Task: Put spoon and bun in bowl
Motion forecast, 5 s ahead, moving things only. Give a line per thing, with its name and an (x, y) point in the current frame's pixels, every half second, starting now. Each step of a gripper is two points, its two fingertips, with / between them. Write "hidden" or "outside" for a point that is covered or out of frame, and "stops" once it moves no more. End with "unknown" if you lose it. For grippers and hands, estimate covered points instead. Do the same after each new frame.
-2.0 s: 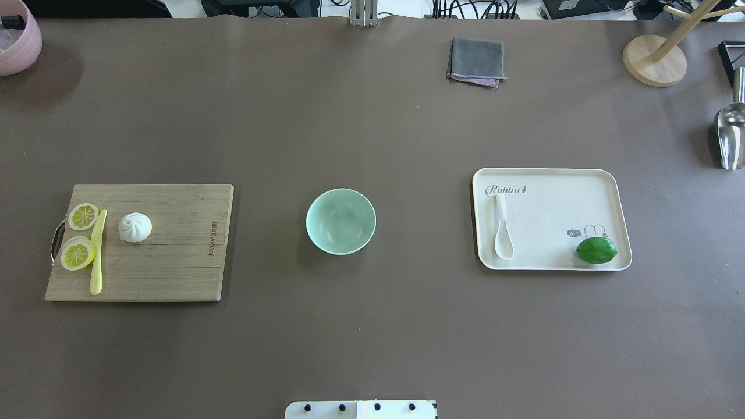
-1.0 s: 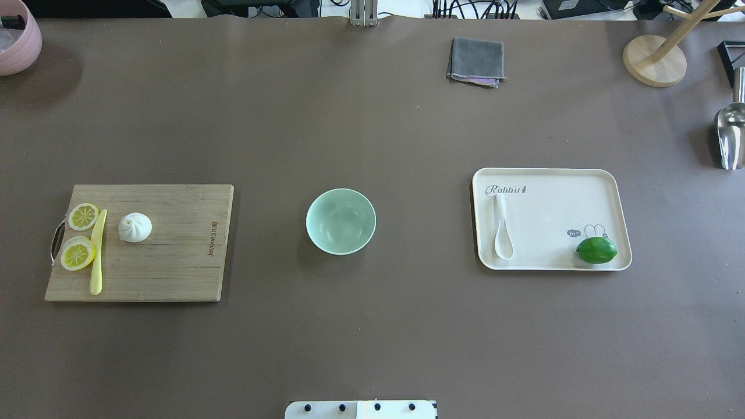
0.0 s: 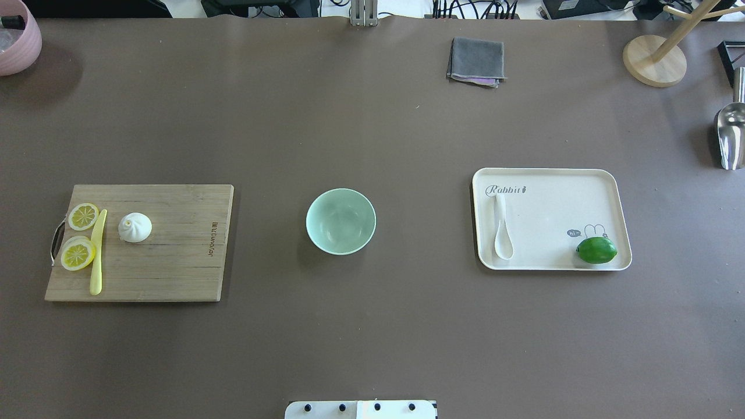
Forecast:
robot's left gripper: outside outside outside outside outside outside/(41, 114) (45, 121)/(86, 129) (63, 130)/(103, 139) (68, 133)/(108, 141) (69, 133)/(108, 141) (75, 139)/(114, 147)
robot's right gripper: outside outside outside outside (686, 160)/(734, 157) (579, 177)/(624, 176) (527, 202)/(571, 202) (494, 214)/(536, 212) (487, 211)/(524, 210) (490, 212)/(514, 212) (495, 212)/(502, 212)

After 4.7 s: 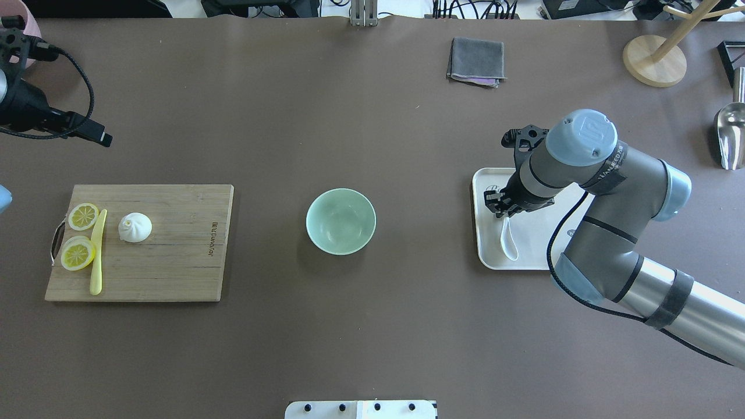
white ceramic spoon: (508, 232) (492, 226) (474, 220) (453, 212) (434, 202) (415, 192) (389, 187) (367, 200) (359, 204) (351, 206) (344, 209)
white steamed bun: (135, 227) (135, 227) (135, 227) (135, 227) (137, 227) (141, 223) (146, 198) (175, 163) (201, 165) (228, 170) (254, 175)
robot's left gripper: (69, 133)/(108, 141) (82, 145)/(121, 155) (107, 182)/(145, 192) (98, 206)/(134, 217) (112, 215)/(145, 225) (135, 218)/(144, 220) (140, 191)/(145, 192) (171, 154)/(173, 154) (183, 147)/(186, 147) (187, 147)/(190, 147) (238, 162)/(241, 162)
robot's right gripper: (495, 213)/(508, 213) (490, 210)/(498, 210) (461, 196)/(469, 197) (433, 183)/(442, 183) (425, 175)/(434, 176) (412, 168)/(421, 169) (385, 162)/(394, 164) (363, 175)/(371, 176) (350, 188)/(358, 189) (338, 191)/(347, 192) (332, 163)/(370, 169)

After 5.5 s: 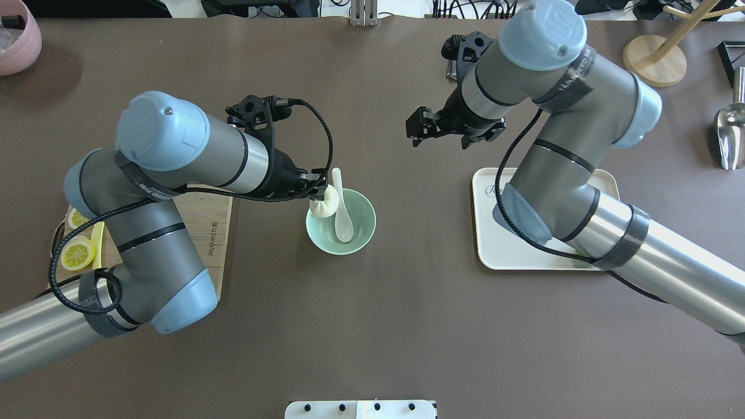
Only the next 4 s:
white steamed bun: (324, 201) (340, 216) (339, 240) stops
robot's left gripper: (315, 193)/(319, 193) (333, 196)/(338, 196) (304, 196)/(344, 192) (230, 162)/(277, 159) (73, 81)/(130, 95) outside outside outside outside
robot's right gripper: (413, 142)/(458, 144) (503, 151)/(547, 146) (567, 146)/(610, 141) (674, 143)/(715, 135) outside outside outside outside outside

